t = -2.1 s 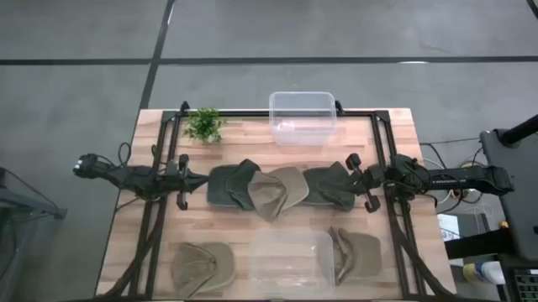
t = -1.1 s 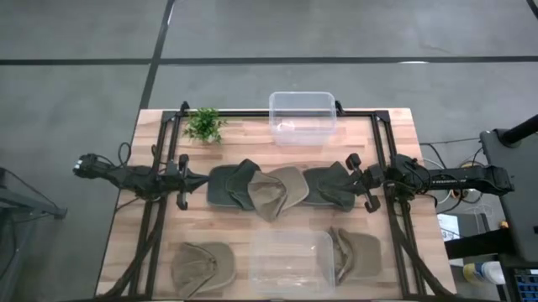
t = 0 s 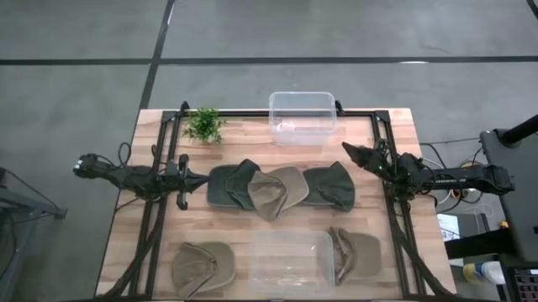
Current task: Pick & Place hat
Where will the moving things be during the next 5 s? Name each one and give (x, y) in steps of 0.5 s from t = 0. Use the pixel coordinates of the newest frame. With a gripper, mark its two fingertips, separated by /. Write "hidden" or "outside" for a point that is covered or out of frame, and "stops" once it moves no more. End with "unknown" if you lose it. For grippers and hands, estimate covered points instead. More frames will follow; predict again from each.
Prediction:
tan cap: (277, 191) (277, 191) (277, 191) (277, 191) (277, 191) (277, 191) (277, 192) (277, 191) (273, 180) (282, 171) (288, 152)
robot's right gripper: (341, 144)/(341, 144) (315, 159)/(315, 159) (286, 171)/(288, 160) (278, 177)/(277, 167) (280, 173)/(279, 164) (279, 172)/(278, 166) (279, 172)/(279, 169) (283, 170)/(283, 170) (280, 161)/(280, 160) (287, 156)/(287, 156) (291, 144)/(291, 144)

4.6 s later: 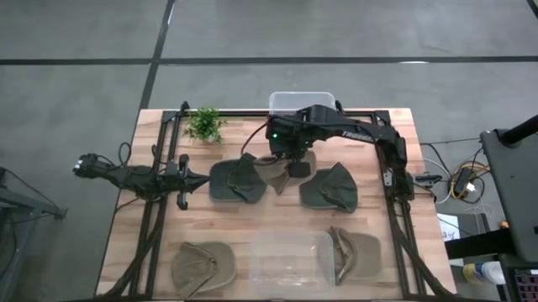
tan cap: (284, 169) (290, 147) (294, 127) (294, 128) (294, 138) (299, 150) stops
robot's right gripper: (287, 154)/(287, 154) (292, 139)/(292, 138) (299, 110)/(299, 110) (301, 90)/(301, 90) (298, 97)/(299, 97) (297, 130)/(299, 121) (302, 164)/(304, 152) (311, 153)/(315, 142) (316, 151)/(320, 140) (314, 146)/(319, 136) (311, 147)/(315, 141)

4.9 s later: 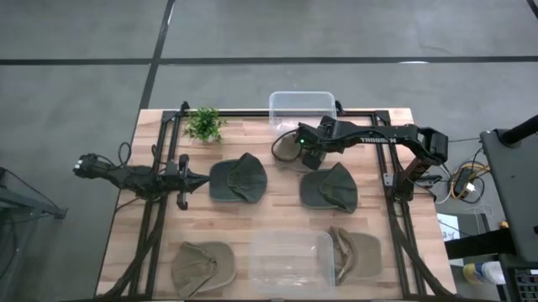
tan cap: (300, 153) (297, 155) (286, 155) (282, 131) (298, 103) (298, 119) stops
robot's right gripper: (312, 146)/(316, 138) (314, 151)/(314, 151) (304, 147)/(304, 147) (306, 110)/(306, 110) (319, 90)/(319, 90) (313, 108)/(313, 106) (310, 110)/(314, 97) (298, 112)/(303, 100) (295, 130)/(299, 118) (316, 173)/(317, 163) (329, 205)/(329, 193)

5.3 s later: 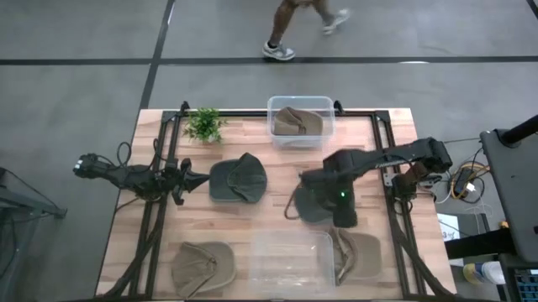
tan cap: (353, 255) (353, 255) (353, 255) (353, 255) (353, 256) (355, 254) (358, 245) (361, 237) (340, 197) (318, 157) (298, 121)
robot's right gripper: (342, 221)/(341, 208) (362, 231)/(360, 219) (361, 237)/(359, 225) (365, 242)/(363, 230) (361, 244)/(359, 235) (367, 239)/(367, 238) (383, 234)/(383, 233) (384, 218)/(384, 218) (363, 190)/(363, 190) (347, 142)/(347, 142) (320, 103)/(320, 103)

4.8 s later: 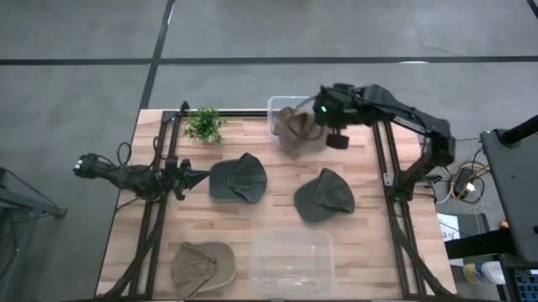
tan cap: (303, 134) (293, 108) (295, 113) (294, 115) (298, 117) stops
robot's left gripper: (209, 173)/(209, 173) (209, 173)/(209, 173) (209, 173)/(209, 173) (209, 173)/(209, 173) (209, 172)/(209, 172) (209, 172)/(207, 172) (209, 181)/(207, 182) (207, 197)/(210, 203) (210, 220)/(212, 228) (214, 236)/(214, 244) (212, 241)/(212, 249)
robot's right gripper: (330, 118)/(330, 118) (315, 88)/(315, 87) (314, 95)/(314, 94) (310, 102)/(310, 99) (311, 102)/(313, 92) (293, 115)/(296, 107) (284, 132)/(286, 124) (280, 140)/(281, 132) (274, 143)/(275, 135) stops

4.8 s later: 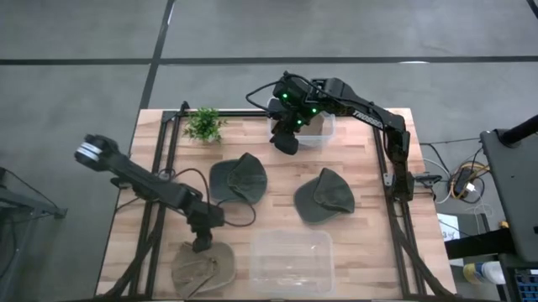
tan cap: (202, 268) (202, 266) (201, 259) (204, 244) (211, 223) (218, 203) (222, 193) (225, 192) (227, 191) (227, 182) (234, 150)
robot's left gripper: (213, 241)/(213, 249) (212, 245)/(212, 246) (205, 241)/(205, 241) (202, 226)/(202, 226) (199, 205)/(199, 205) (204, 186)/(204, 186) (205, 175)/(206, 176) (209, 173)/(209, 174) (211, 174)/(211, 174) (211, 163)/(214, 169) (199, 134)/(200, 141)
robot's right gripper: (271, 142)/(272, 134) (271, 142)/(272, 135) (271, 141)/(272, 135) (267, 141)/(269, 133) (252, 151)/(255, 142) (239, 171)/(240, 161) (235, 177)/(236, 167) (233, 172)/(235, 163) (234, 170)/(234, 170) (234, 166)/(234, 166) (243, 133)/(243, 133)

